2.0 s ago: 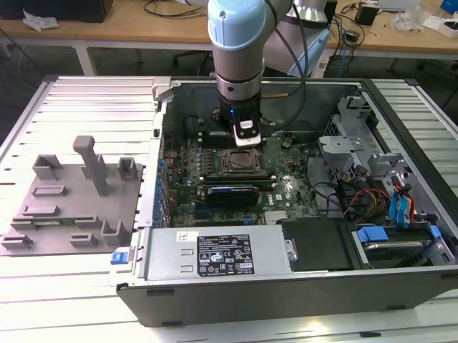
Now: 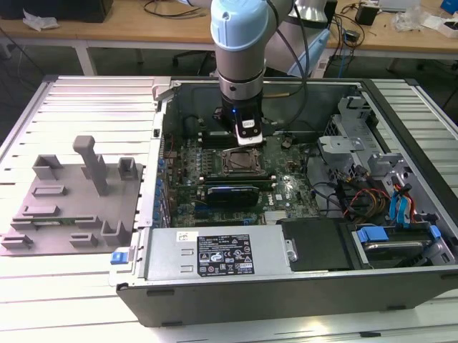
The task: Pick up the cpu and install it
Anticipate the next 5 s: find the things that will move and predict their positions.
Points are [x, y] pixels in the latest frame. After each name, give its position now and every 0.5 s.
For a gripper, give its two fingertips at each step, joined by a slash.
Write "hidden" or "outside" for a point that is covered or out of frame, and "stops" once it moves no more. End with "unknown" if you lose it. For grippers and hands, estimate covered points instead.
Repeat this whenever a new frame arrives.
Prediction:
gripper: [243, 144]/[243, 144] [244, 144]/[243, 144] [244, 138]/[244, 138] [245, 135]/[244, 135] [246, 136]/[246, 136] [246, 138]/[246, 138] [245, 140]/[245, 139] [242, 140]/[242, 140] stops

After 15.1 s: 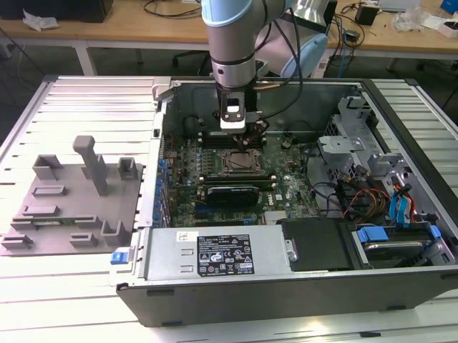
gripper: [243, 151]/[243, 150] [245, 150]/[245, 150] [247, 150]/[247, 150] [248, 149]/[248, 149] [249, 146]/[249, 145] [250, 139]/[250, 139] [250, 139]/[250, 139] [251, 144]/[251, 144] stops

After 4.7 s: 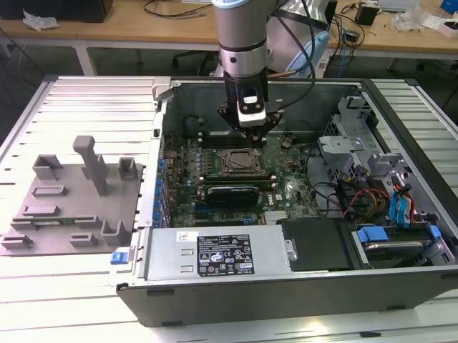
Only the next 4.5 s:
gripper: [252, 147]/[252, 147] [251, 149]/[251, 149] [250, 150]/[250, 150] [241, 151]/[240, 151] [240, 150]/[240, 150] [240, 149]/[240, 149] [240, 149]/[240, 149] [241, 150]/[240, 150] [241, 152]/[241, 152] [241, 157]/[241, 157]

